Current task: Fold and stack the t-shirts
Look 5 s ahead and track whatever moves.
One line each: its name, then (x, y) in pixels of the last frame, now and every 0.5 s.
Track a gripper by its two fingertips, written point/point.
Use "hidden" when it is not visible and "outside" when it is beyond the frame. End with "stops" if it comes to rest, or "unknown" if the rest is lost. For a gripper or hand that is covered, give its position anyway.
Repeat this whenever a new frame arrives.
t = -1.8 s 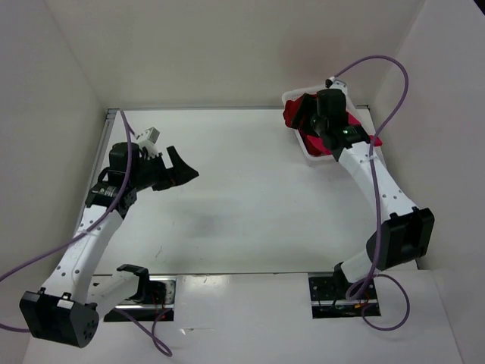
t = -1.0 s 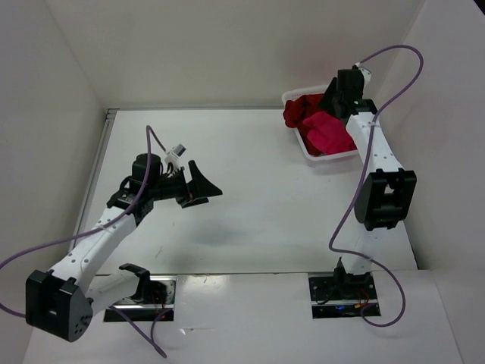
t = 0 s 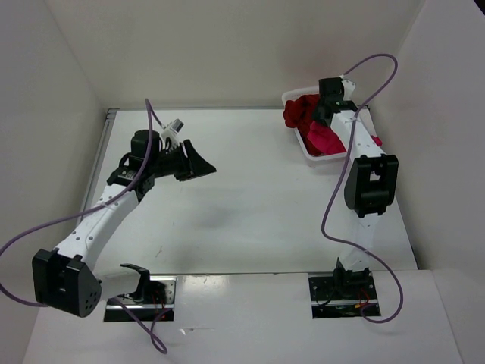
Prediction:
crimson t-shirt: (333, 134) (333, 134) (333, 134) (335, 126) (339, 118) (307, 145) (235, 197) (230, 205) stops
robot's left gripper: (209, 171)/(216, 169) (206, 172)/(218, 167) (201, 173)/(213, 169) (194, 178)/(206, 173) (184, 145)/(198, 140) (177, 134)/(193, 128) (176, 145)/(193, 139) (201, 189)/(215, 187) (227, 192)/(243, 195) (226, 196)/(240, 199) (232, 191)/(235, 192)
robot's right gripper: (319, 119)/(329, 124) (324, 116)/(337, 123) (318, 122)/(324, 126) (322, 115)/(322, 115) (359, 25)/(359, 25) (325, 5)/(325, 5) (216, 79)/(218, 79) (254, 157)/(254, 157) (268, 192)/(275, 194) (268, 202)/(276, 205) (268, 207)/(275, 210)

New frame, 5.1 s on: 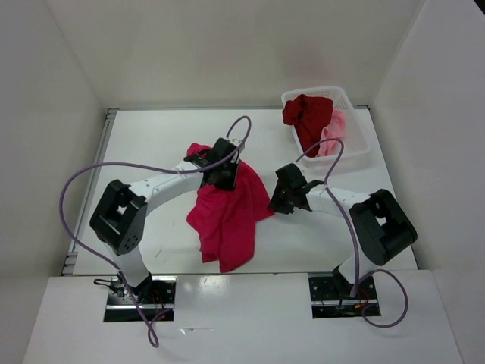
crimson t-shirt: (230, 205) (230, 203) (231, 204) (232, 204) (234, 196) (235, 187) stops
robot's left gripper: (232, 187)/(235, 187) (223, 179)/(231, 180) (231, 199)/(245, 203) (233, 197)/(233, 197) (189, 150)/(189, 150) (155, 172)/(162, 170) (180, 186)/(186, 185) (203, 192)/(220, 195) (199, 185)/(211, 189) (205, 191)/(211, 193) (203, 188)/(203, 188)
robot's right gripper: (269, 207)/(273, 209) (272, 171)/(272, 171) (279, 179)/(279, 179) (283, 182)/(283, 182) (283, 157)/(283, 157) (285, 120)/(291, 123) (281, 194)/(282, 194) (275, 195)/(277, 195) (275, 196)/(276, 197) (275, 197)/(277, 198) (275, 199)/(281, 202)

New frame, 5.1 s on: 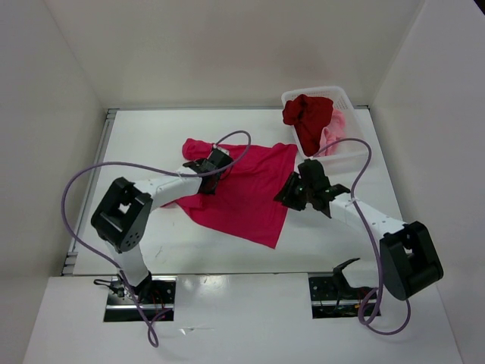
crimson t-shirt: (235, 189) (236, 189) (232, 184) (227, 179) (224, 177) (224, 177) (235, 140) (231, 151) (193, 109) (185, 111) (193, 131)
robot's left gripper: (202, 188)/(202, 188) (170, 180)/(170, 180) (160, 185)/(160, 185) (164, 179)/(164, 179) (171, 179)/(171, 179) (173, 180)/(173, 180) (129, 93)/(129, 93) (98, 67)/(98, 67) (102, 55)/(102, 55) (77, 55)/(77, 55) (136, 188)/(136, 188)
robot's right gripper: (275, 199)/(281, 203) (279, 206)/(286, 210) (268, 185)/(268, 185) (270, 169)/(278, 174) (276, 195)/(283, 199) (272, 189)/(272, 189) (315, 91)/(315, 91) (296, 50)/(296, 50) (251, 57)/(251, 57) (272, 63)/(272, 63) (287, 185)/(287, 185)

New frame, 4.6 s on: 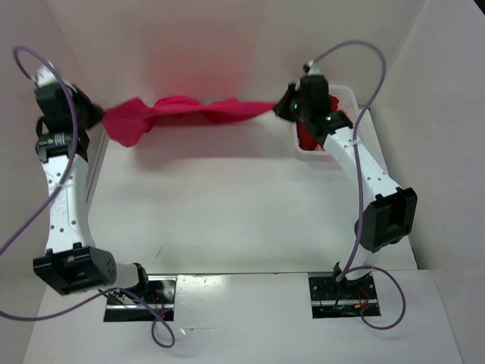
crimson t-shirt: (186, 115) (196, 135) (206, 155) (216, 139) (220, 117) (204, 135) (189, 114) (191, 104) (209, 167) (211, 178) (211, 179)
robot's left gripper: (98, 105)/(98, 105) (141, 196)/(141, 196) (140, 196)/(140, 196) (126, 138)/(126, 138) (64, 33)/(64, 33) (100, 49)/(100, 49) (72, 21)/(72, 21) (107, 108)/(107, 108) (138, 186)/(138, 186) (140, 193)/(140, 193) (133, 184)/(133, 184)
robot's right gripper: (273, 108)/(273, 108) (293, 183)/(293, 183) (297, 191)/(297, 191) (293, 154)/(293, 154) (351, 44)/(351, 44) (281, 56)/(281, 56) (271, 27)/(271, 27) (283, 120)/(283, 120) (290, 183)/(290, 183) (292, 190)/(292, 190) (288, 174)/(288, 174)

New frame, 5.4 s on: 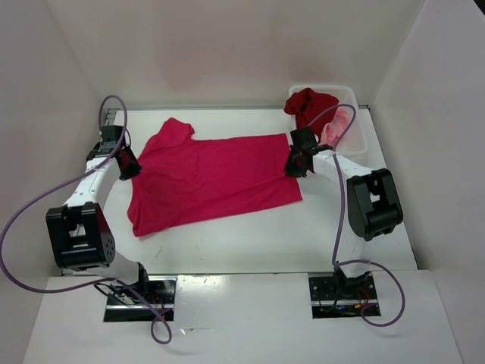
robot's left gripper: (135, 174)/(135, 174) (142, 187)/(149, 182) (147, 187)/(153, 184) (138, 183)/(145, 179) (134, 186)/(139, 183) (137, 191)/(141, 189) (140, 193)/(140, 193) (138, 179)/(138, 179) (143, 161)/(143, 161) (146, 164)/(146, 164) (138, 156)/(145, 153)
robot's right gripper: (287, 174)/(287, 174) (288, 172)/(293, 173) (288, 183)/(288, 183) (287, 184)/(288, 185) (287, 186)/(288, 186) (286, 186)/(287, 187) (285, 185)/(287, 186) (285, 186)/(286, 186) (285, 186)/(287, 187) (287, 189)/(288, 190) (293, 180)/(296, 182)

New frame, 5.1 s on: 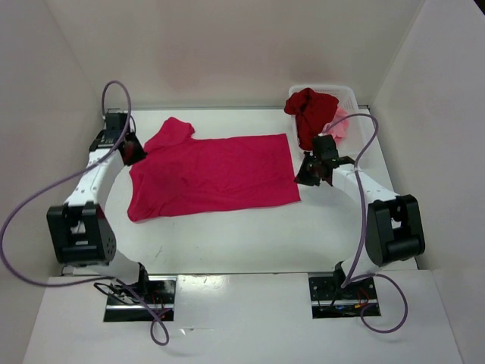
crimson t-shirt: (211, 173) (211, 173) (211, 173) (211, 173) (211, 173) (211, 173) (212, 173) (214, 174) (214, 174) (215, 176) (220, 184)
robot's left gripper: (140, 159)/(142, 158) (159, 201)/(159, 201) (146, 203)/(147, 203) (128, 203)/(140, 198) (135, 207)/(140, 205) (138, 204)/(138, 204) (137, 200)/(137, 200) (128, 187)/(142, 183) (179, 190)/(179, 190) (190, 204)/(190, 204) (184, 202)/(186, 201)
robot's right gripper: (295, 181)/(296, 181) (298, 186)/(304, 189) (300, 195)/(307, 199) (296, 196)/(303, 202) (295, 190)/(304, 197) (295, 194)/(303, 199) (300, 200)/(300, 200) (298, 199)/(304, 204) (279, 189)/(279, 189) (261, 203)/(261, 203) (273, 218)/(273, 218)

